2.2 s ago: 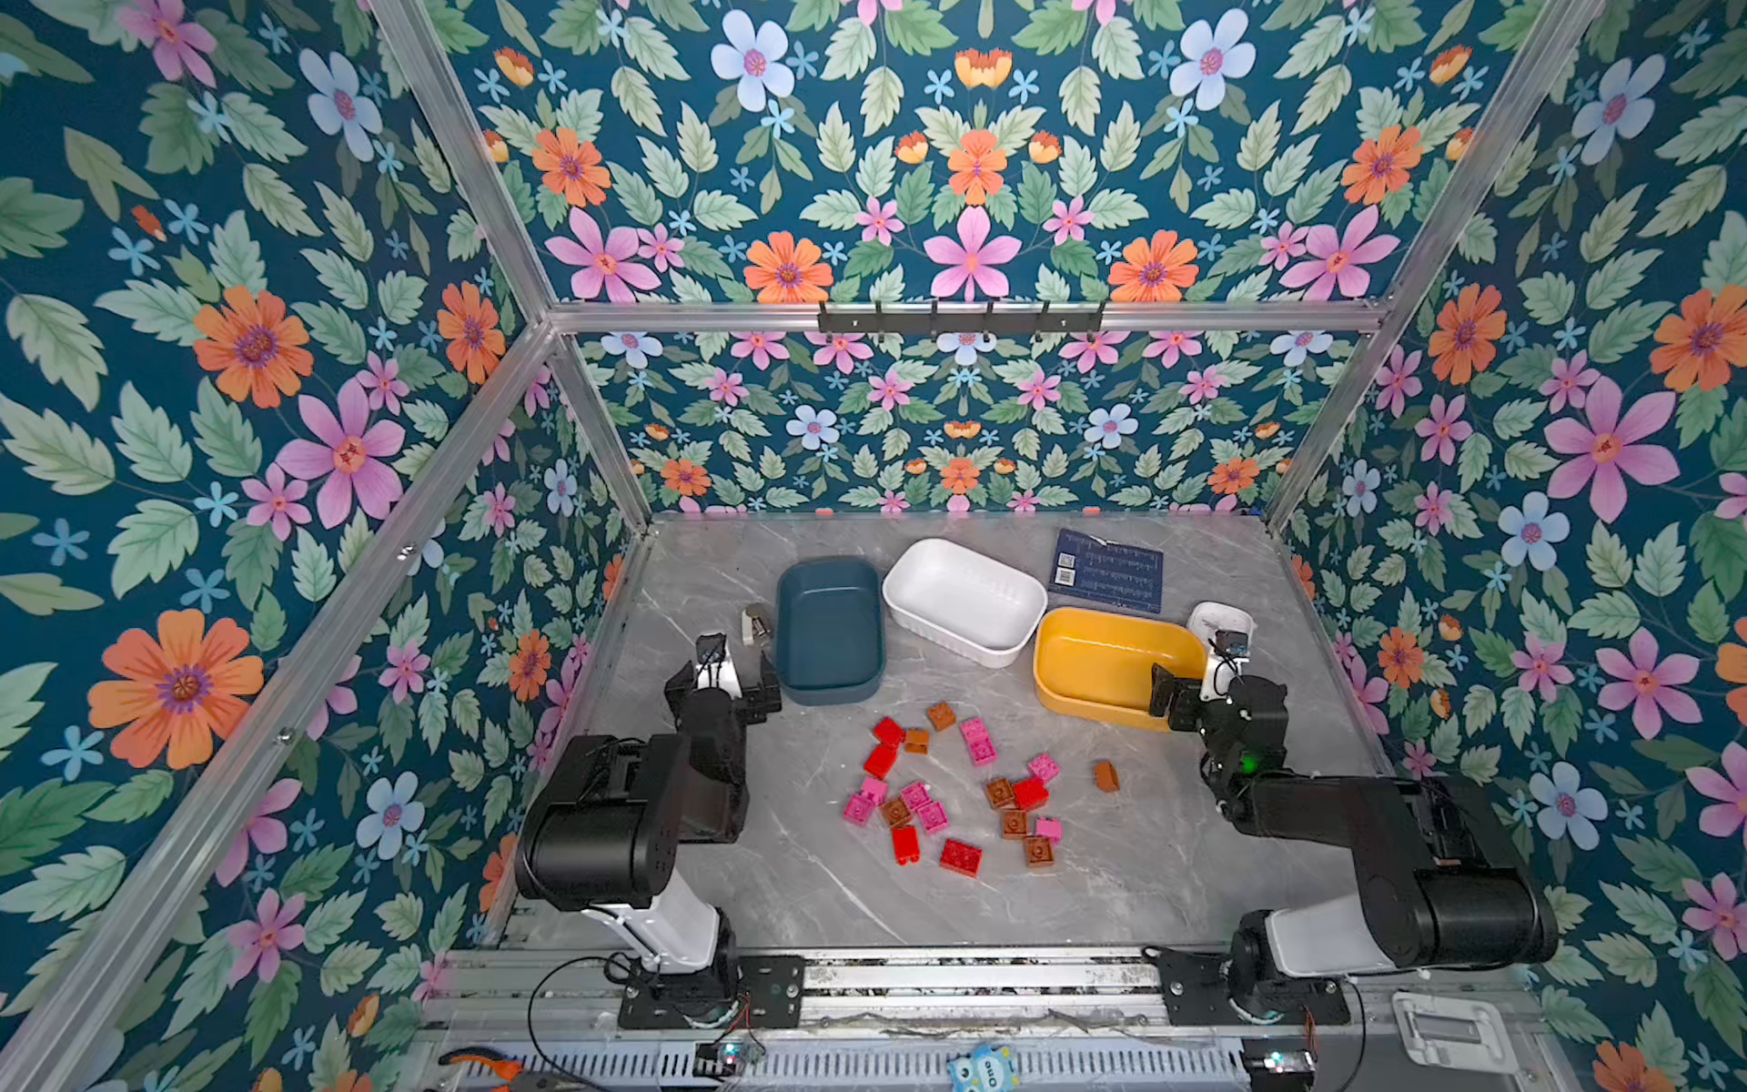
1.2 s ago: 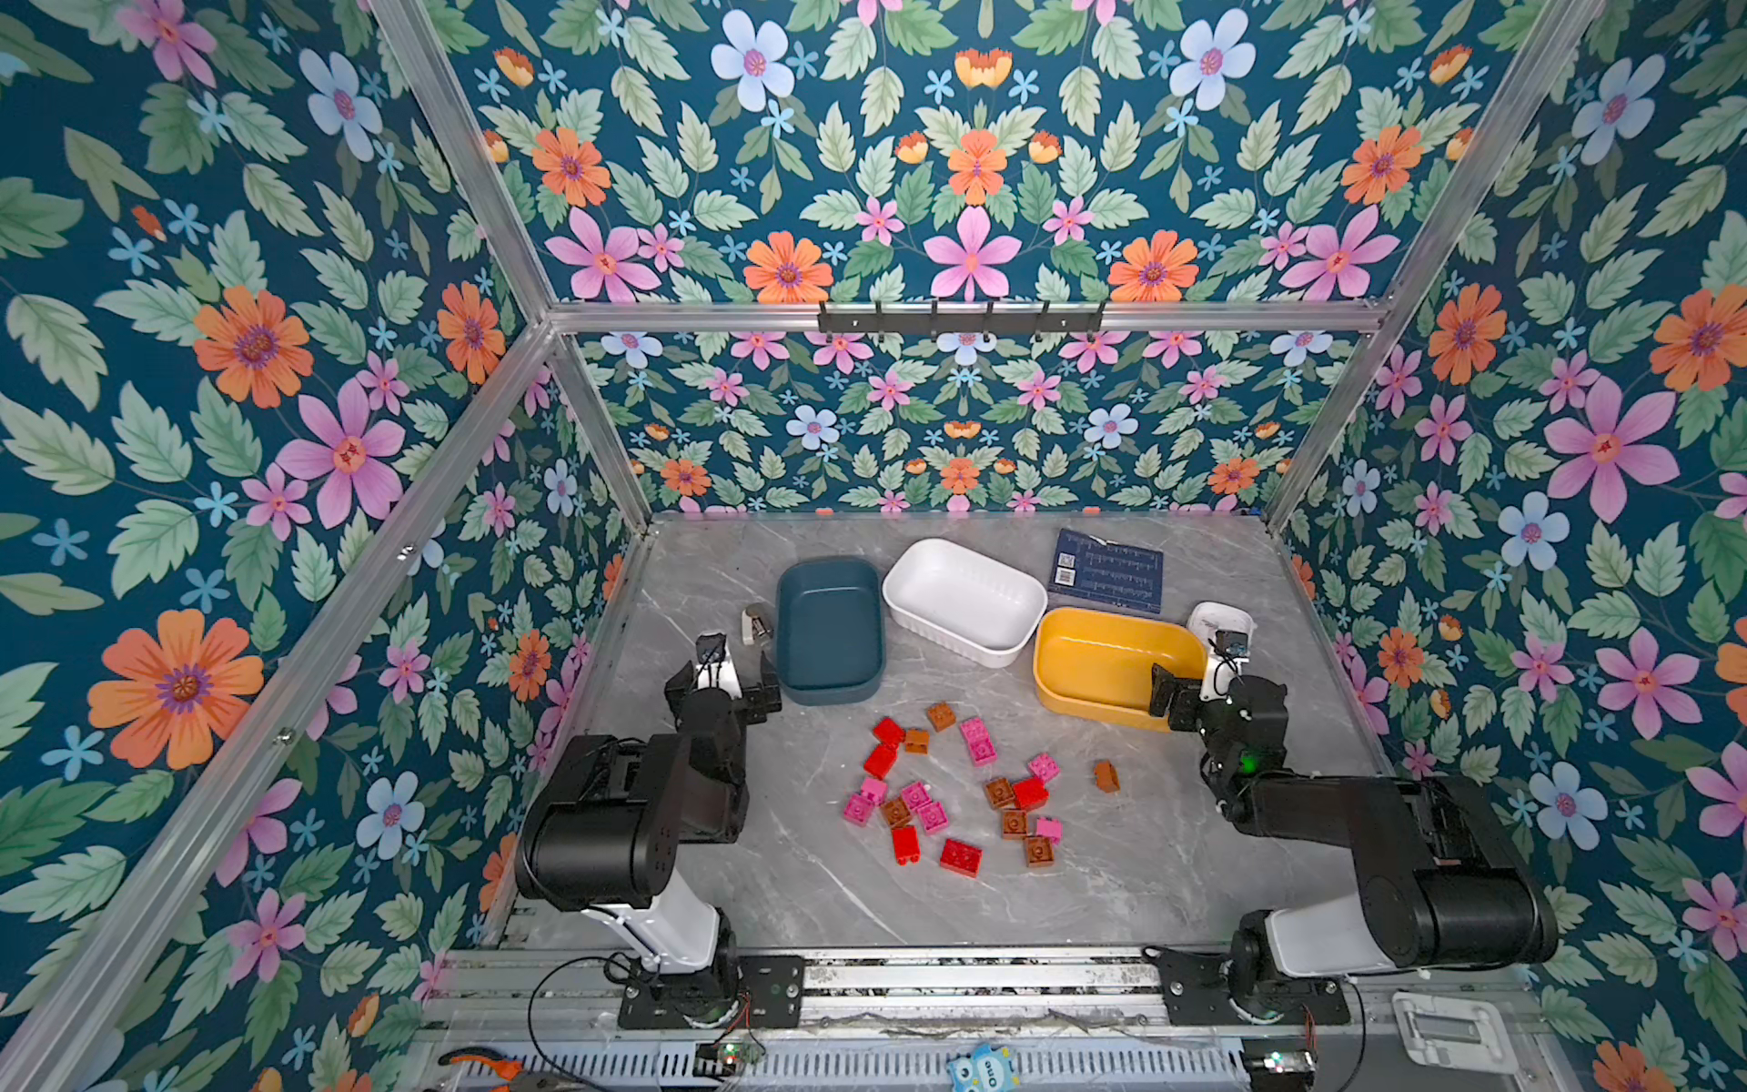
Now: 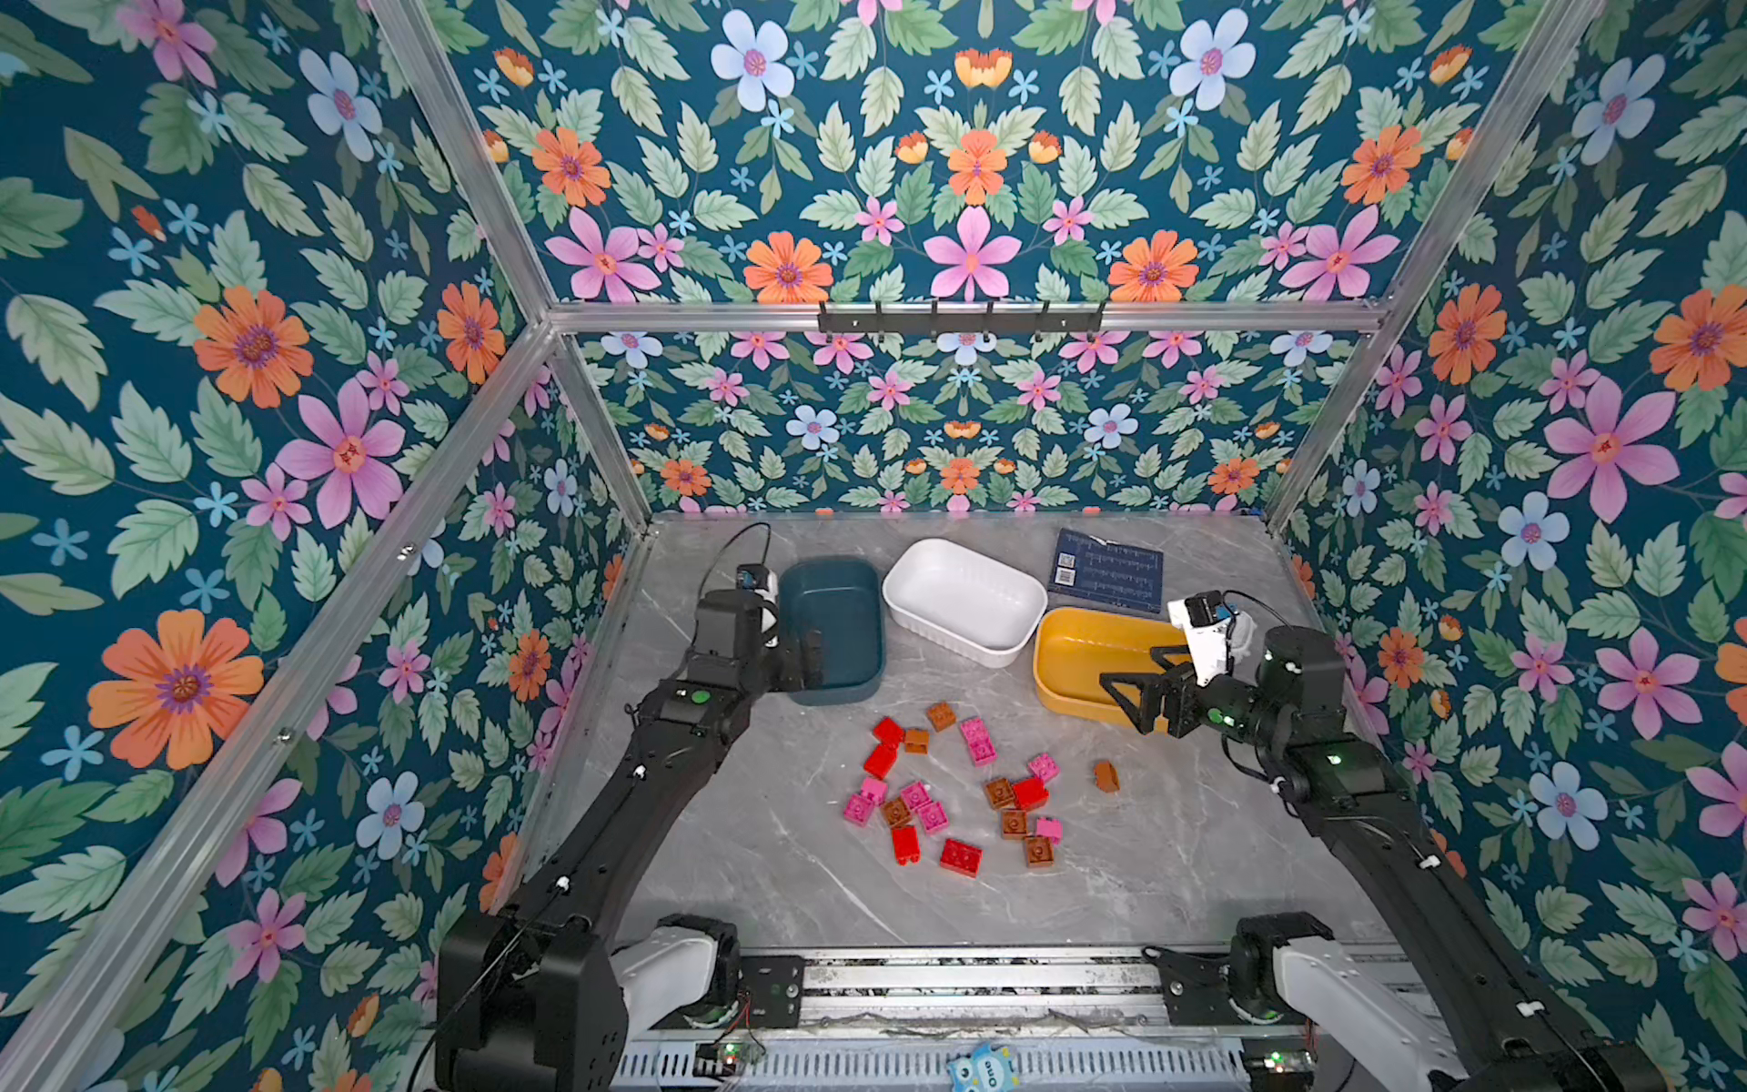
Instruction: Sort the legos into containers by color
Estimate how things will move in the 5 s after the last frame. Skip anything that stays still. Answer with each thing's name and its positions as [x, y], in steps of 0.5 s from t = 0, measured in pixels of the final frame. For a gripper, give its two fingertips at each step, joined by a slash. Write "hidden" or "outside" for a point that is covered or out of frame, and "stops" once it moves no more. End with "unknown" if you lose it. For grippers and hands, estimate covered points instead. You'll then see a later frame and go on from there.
red lego brick: [879, 759] [879, 759] hidden hidden hidden hidden [805, 617] hidden [805, 617] stops
robot's left gripper: [750, 644]/[816, 641] [837, 717]/[887, 725] [859, 749]/[898, 762] [867, 754]/[889, 763] [868, 743]/[887, 751] [836, 650]/[856, 653] [796, 604]/[816, 603] [785, 596]/[826, 590] [848, 706]/[890, 690] [870, 734]/[903, 717] [871, 737]/[891, 727]
robot's right gripper: [1102, 676]/[1148, 652] [1051, 736]/[1083, 706] [1052, 753]/[1084, 723] [1053, 757]/[1085, 728] [1052, 751]/[1085, 722] [1048, 734]/[1081, 706] [1047, 730]/[1083, 705] [1049, 730]/[1085, 705] [1049, 736]/[1084, 710] stops

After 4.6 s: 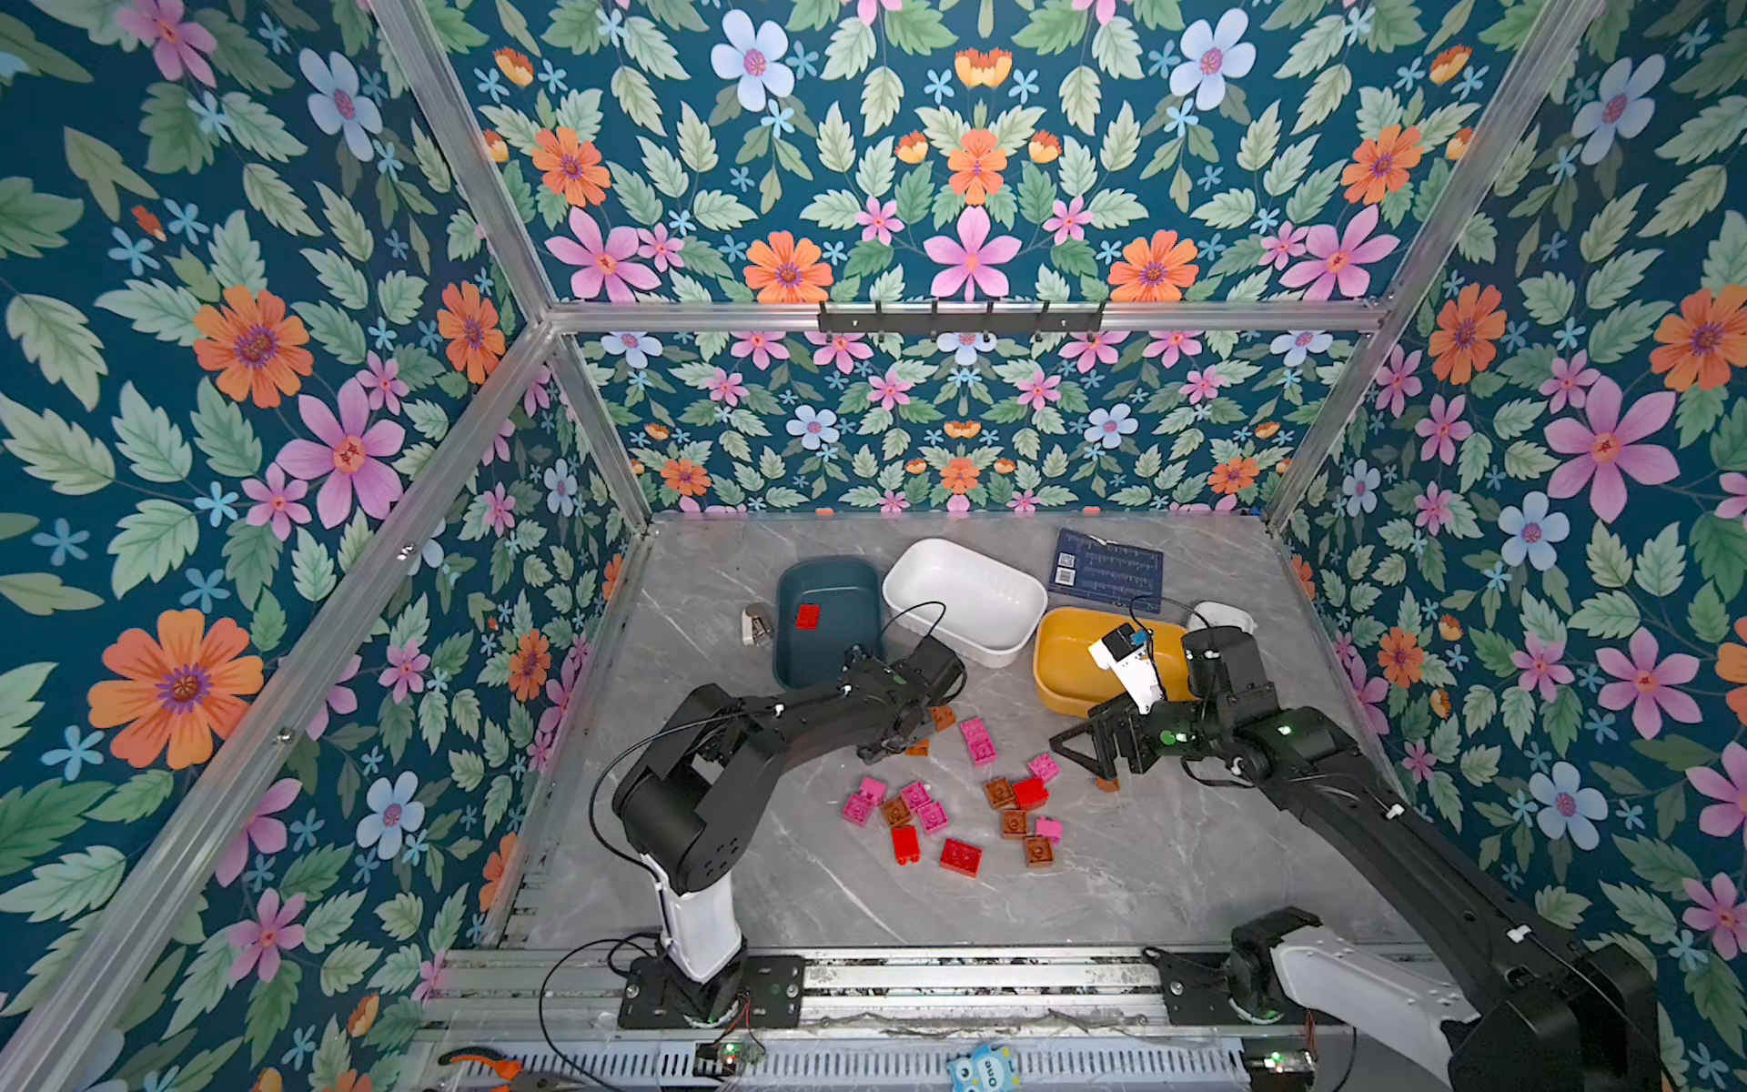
robot's left gripper: [869, 740]/[900, 724] [874, 734]/[890, 727] [876, 663]/[896, 659] [800, 641]/[818, 641] [783, 618]/[827, 619] [828, 698]/[882, 699] [848, 777]/[899, 773] [837, 783]/[881, 792] [812, 759]/[854, 767] [823, 752]/[858, 765] [823, 769]/[844, 785]

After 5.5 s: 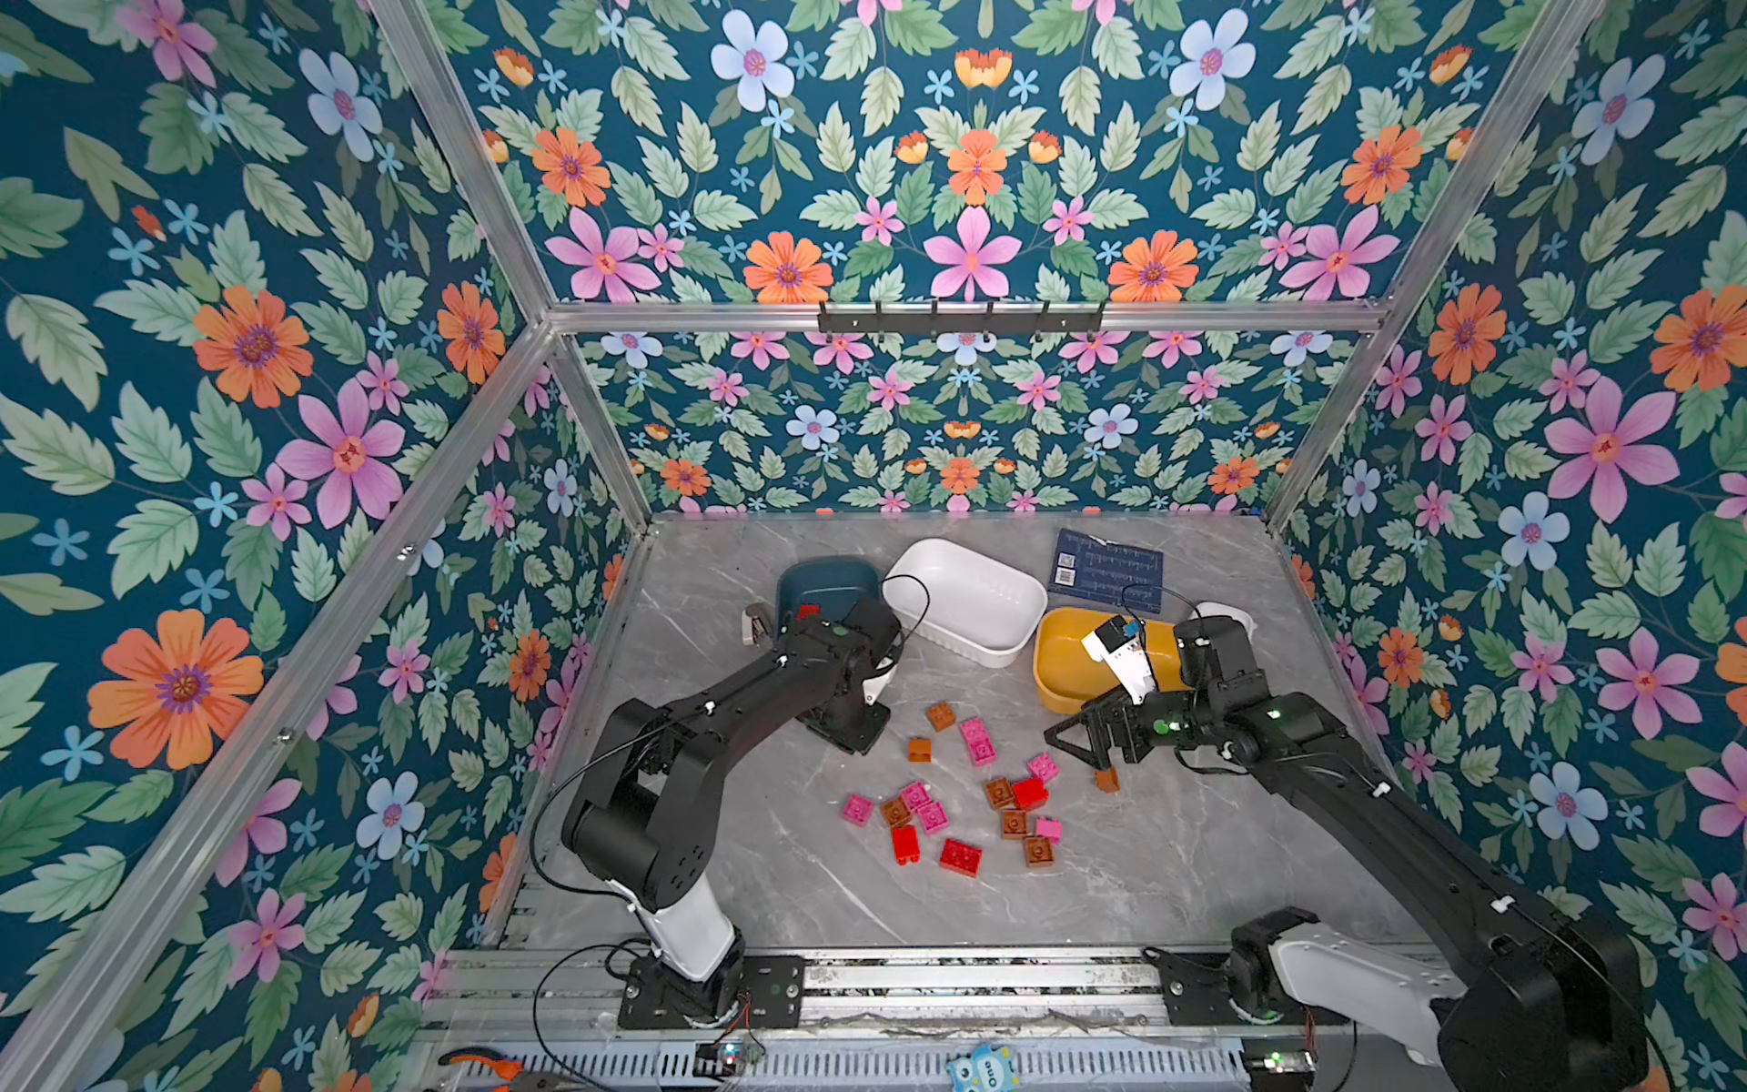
robot's left gripper: [844, 739]/[854, 745] [912, 623]/[923, 626] [916, 578]/[945, 583] [895, 579]/[940, 587] [919, 593]/[968, 590] [941, 587]/[986, 572] [949, 589]/[991, 571] [945, 587]/[985, 568] [941, 586]/[978, 569] [950, 574]/[983, 556] [961, 588]/[991, 568]
robot's right gripper: [1045, 735]/[1080, 711] [1048, 721]/[1083, 698] [1052, 712]/[1088, 690] [1051, 718]/[1087, 697] [1047, 690]/[1089, 672] [1018, 622]/[1063, 606] [993, 587]/[1037, 573] [988, 581]/[1031, 567] [994, 576]/[1036, 563] [987, 573]/[1020, 564] [985, 563]/[1018, 555]

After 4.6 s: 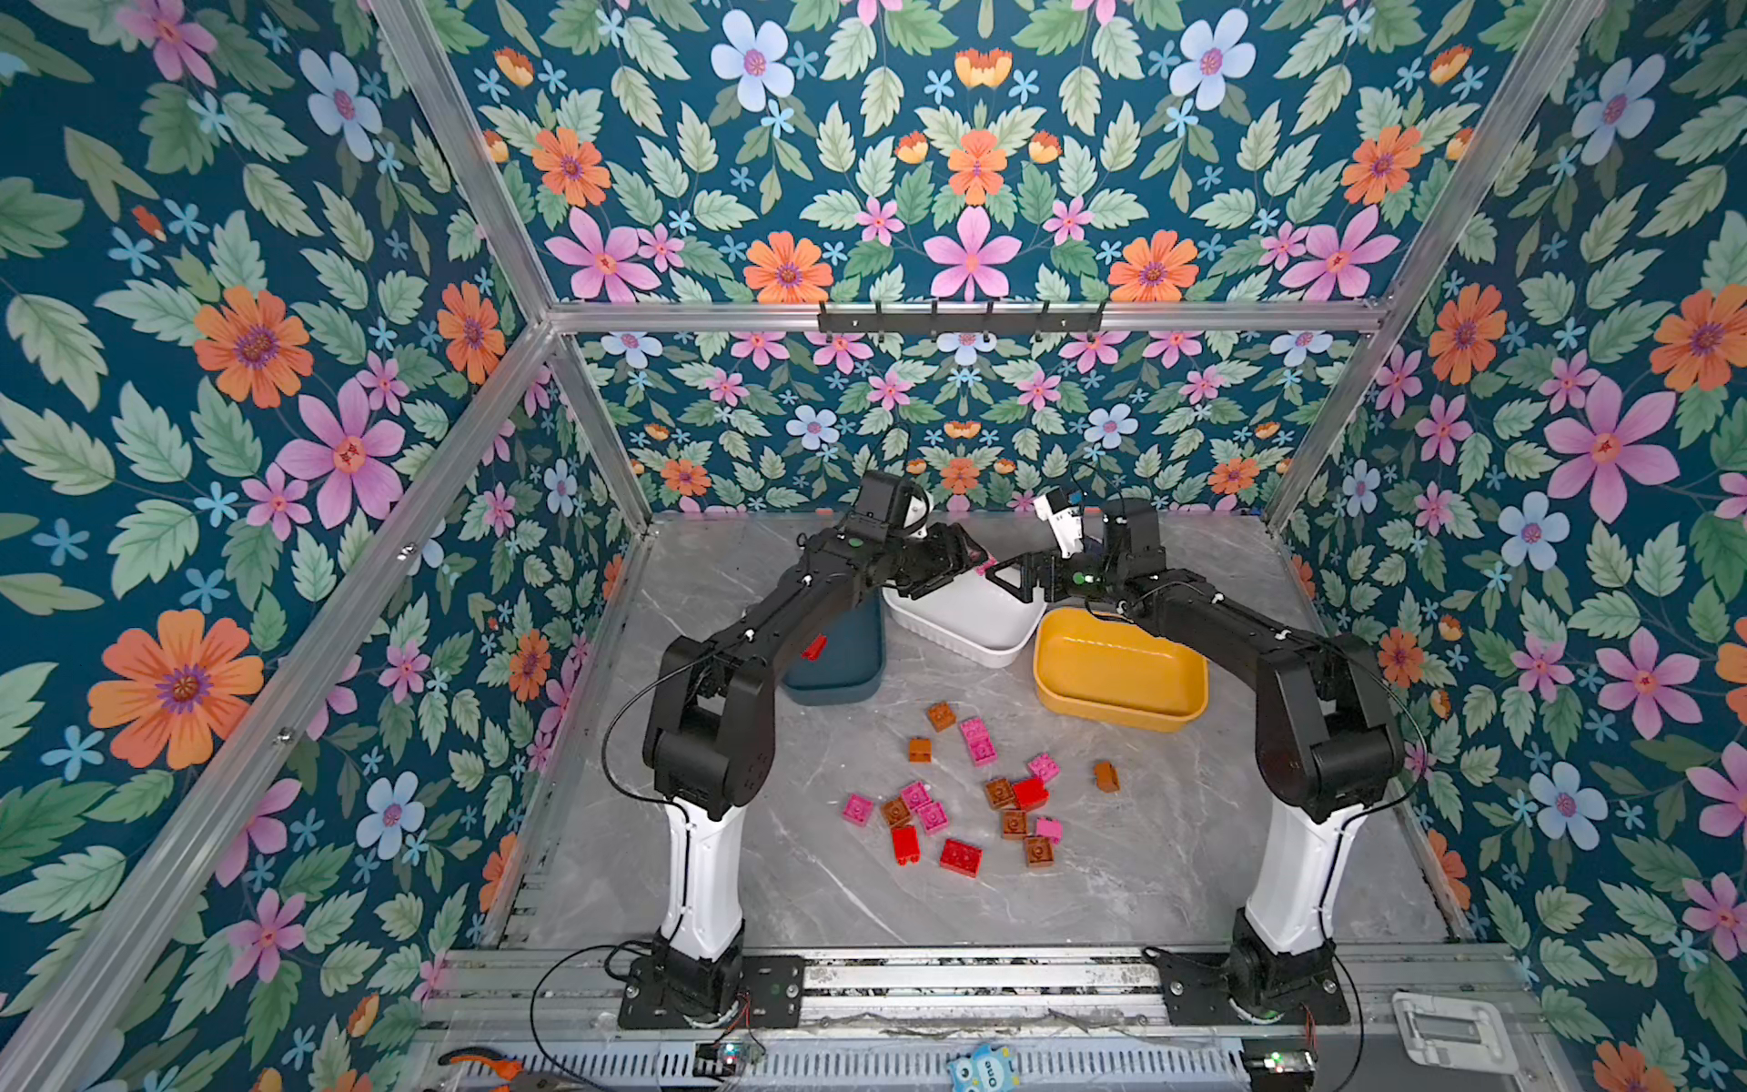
small pink lego brick: [983, 568] [961, 616] stops
square pink lego brick: [854, 808] [854, 808] [854, 808] [854, 808] [854, 808] hidden hidden hidden hidden [953, 578] [953, 576]
robot's left gripper: [953, 574]/[985, 555] [962, 589]/[991, 570] [946, 581]/[979, 563] [877, 664]/[922, 654] [841, 792]/[893, 794] [836, 810]/[877, 817] [841, 813]/[863, 819] [882, 727]/[905, 732] [923, 590]/[944, 594] [922, 562]/[954, 567] [901, 601]/[948, 608]
robot's right gripper: [988, 571]/[1021, 563] [986, 563]/[1019, 557] [993, 565]/[1025, 557] [1027, 634]/[1062, 618] [1034, 694]/[1068, 673] [1039, 713]/[1074, 691] [1043, 719]/[1078, 697] [1047, 703]/[1086, 679] [1061, 679]/[1103, 661] [1066, 674]/[1108, 658] [1059, 682]/[1097, 669]

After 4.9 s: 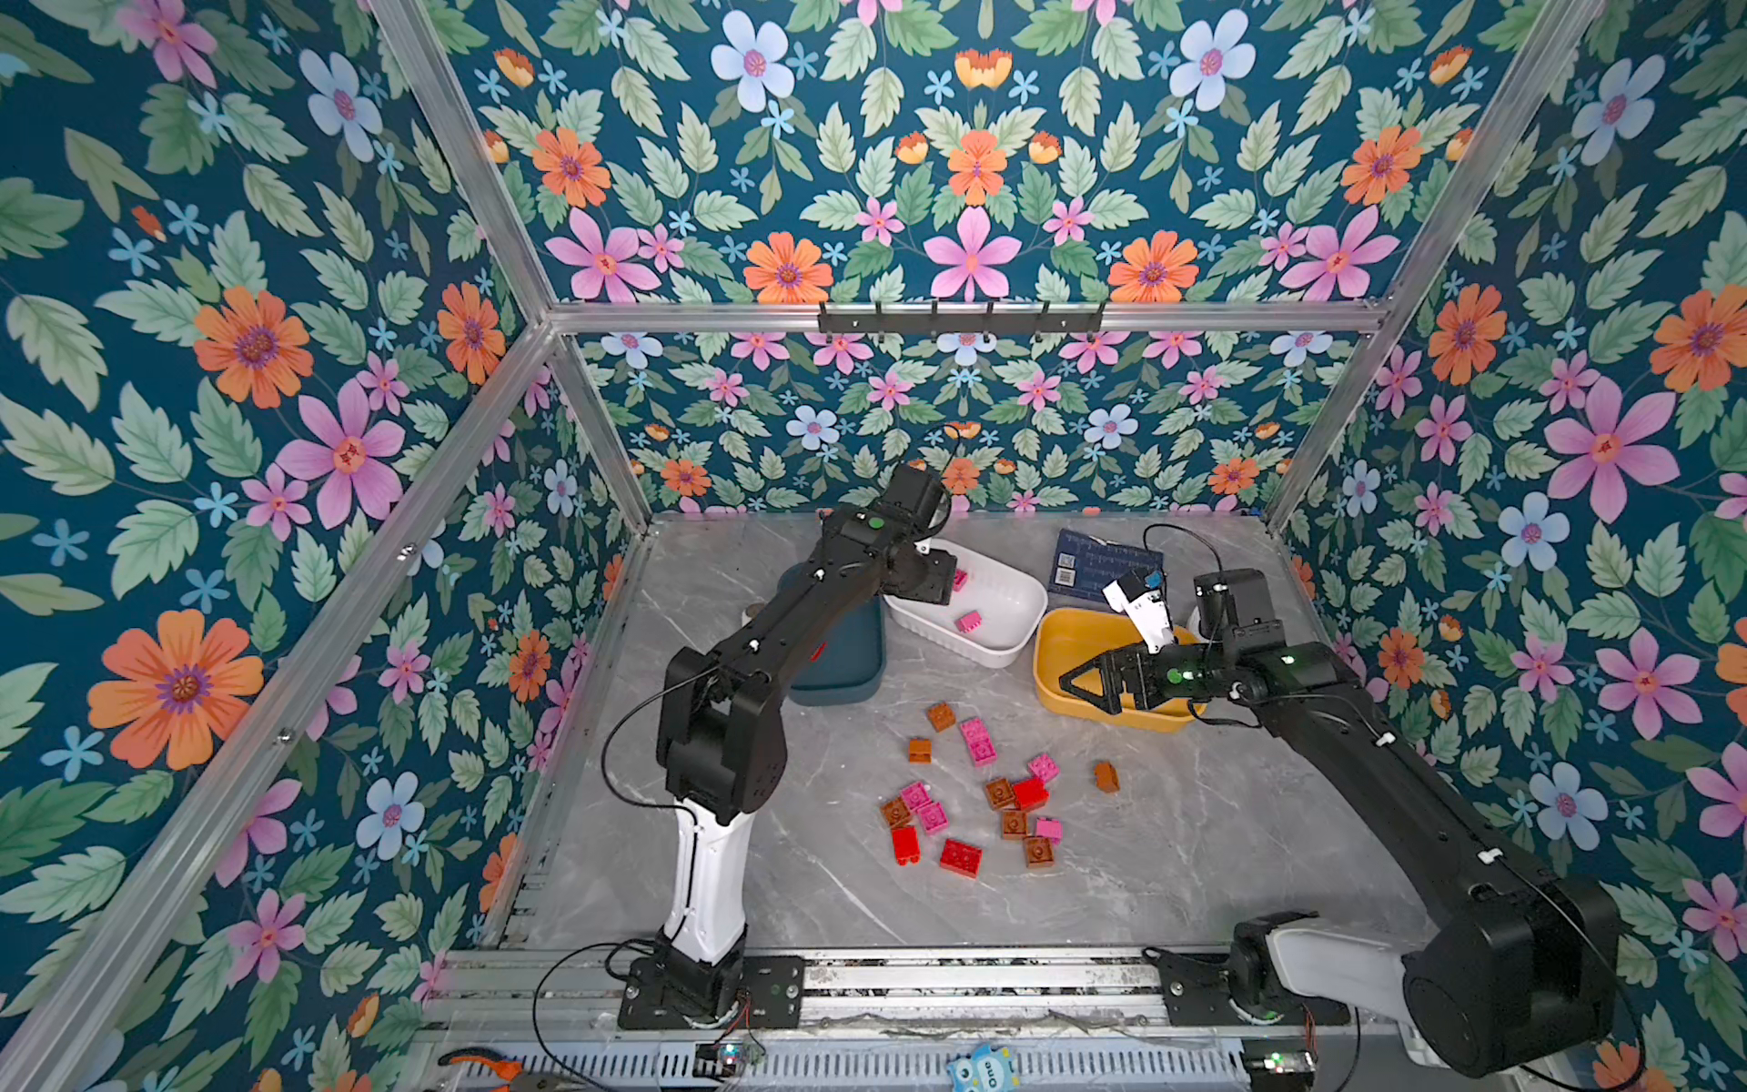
brown lego brick: [917, 748] [917, 748] [917, 748] hidden hidden hidden hidden hidden hidden hidden [1054, 647]
robot's left gripper: [901, 581]/[946, 588] [897, 699]/[949, 704] [900, 732]/[943, 735] [906, 752]/[932, 754] [927, 707]/[948, 709] [1020, 611]/[1040, 613] [1039, 618]/[1083, 623] [1056, 630]/[1102, 625] [1064, 628]/[1107, 617] [1058, 631]/[1102, 620] [961, 629]/[1008, 620]
robot's right gripper: [1061, 680]/[1100, 667] [1055, 697]/[1091, 685] [1055, 709]/[1091, 698] [1058, 707]/[1095, 695] [1070, 695]/[1110, 683] [1102, 667]/[1151, 656] [1109, 667]/[1161, 658] [1106, 657]/[1157, 653] [1098, 630]/[1146, 626] [1106, 610]/[1152, 609] [1081, 637]/[1120, 632]

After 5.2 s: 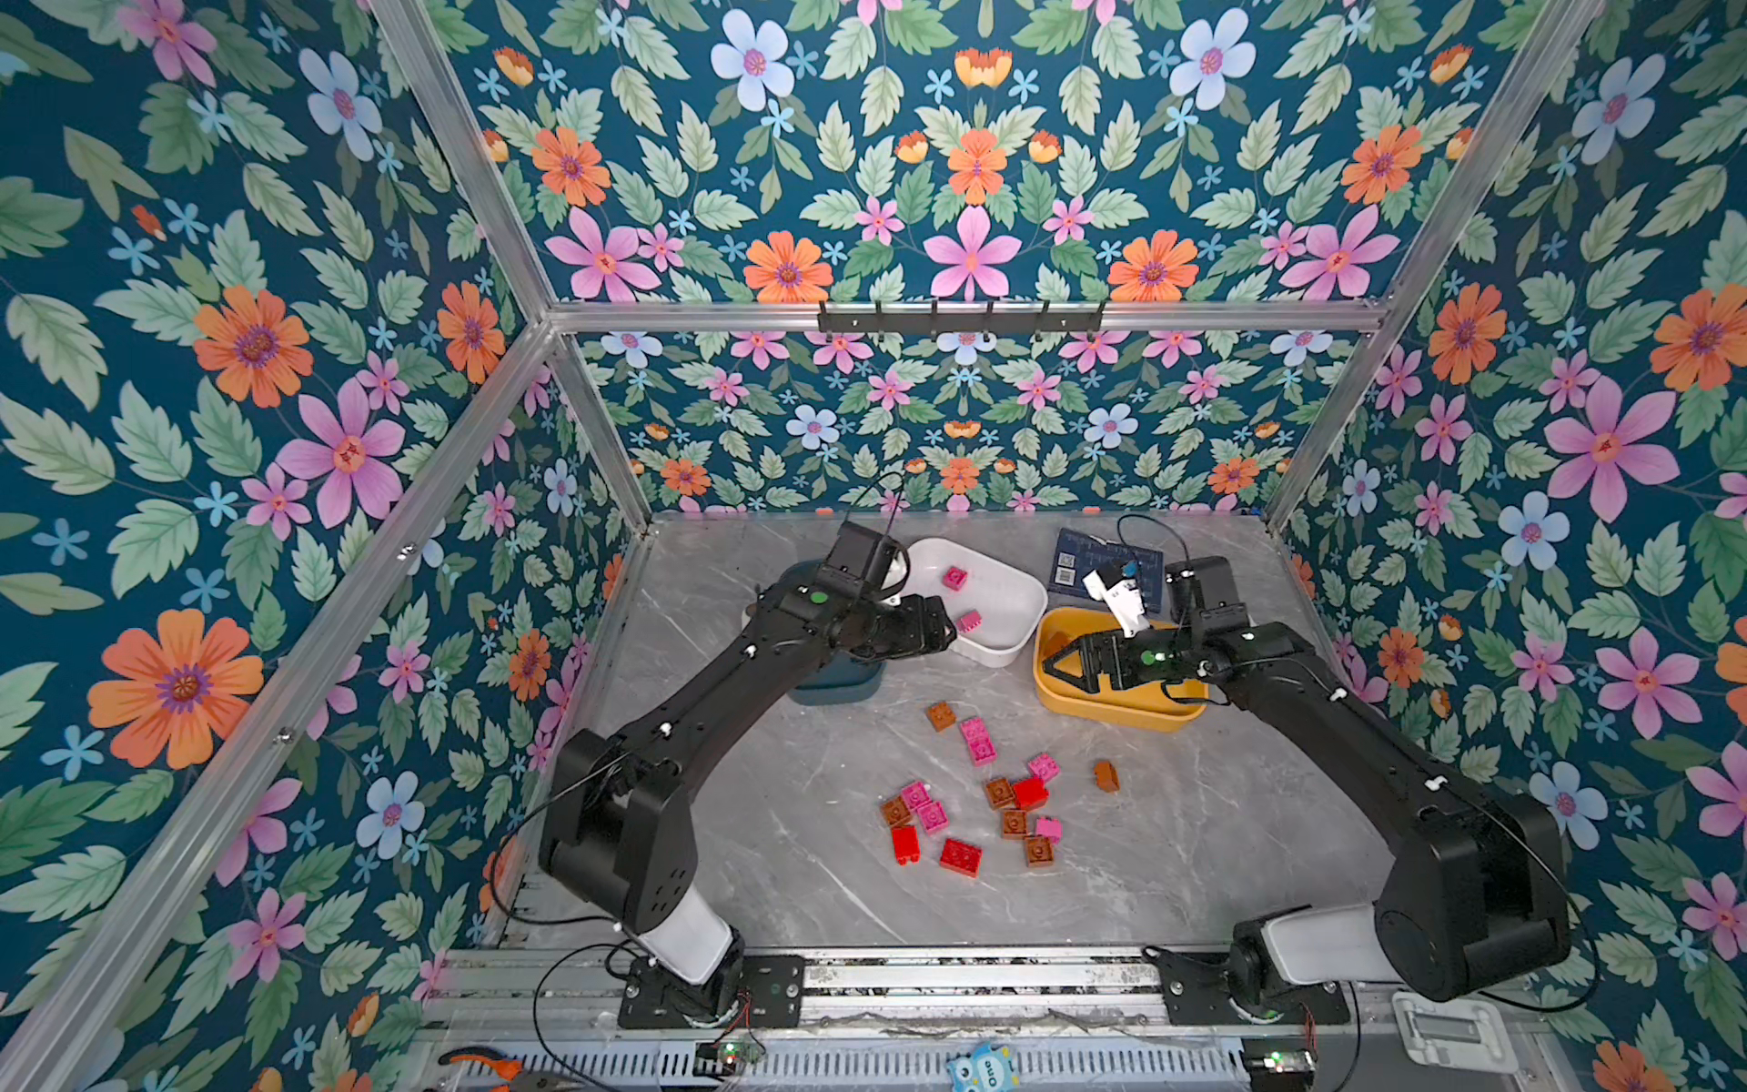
brown lego brick: [939, 715] [939, 715] hidden hidden hidden hidden hidden [1114, 685] stops
robot's left gripper: [904, 646]/[955, 635] [837, 694]/[889, 675] [820, 716]/[870, 693] [816, 718]/[867, 695] [819, 713]/[869, 689] [829, 702]/[877, 679] [828, 694]/[876, 671] [805, 694]/[855, 672] [785, 703]/[838, 681] [778, 711]/[831, 690] [777, 716]/[830, 695]
robot's right gripper: [1043, 666]/[1080, 658] [963, 715]/[1004, 702] [930, 727]/[965, 710] [931, 726]/[952, 711] [943, 698]/[958, 688] [1061, 656]/[1078, 651] [1041, 660]/[1074, 649] [972, 738]/[998, 707] [927, 807]/[941, 765] [918, 827]/[925, 781] [912, 813]/[918, 766]

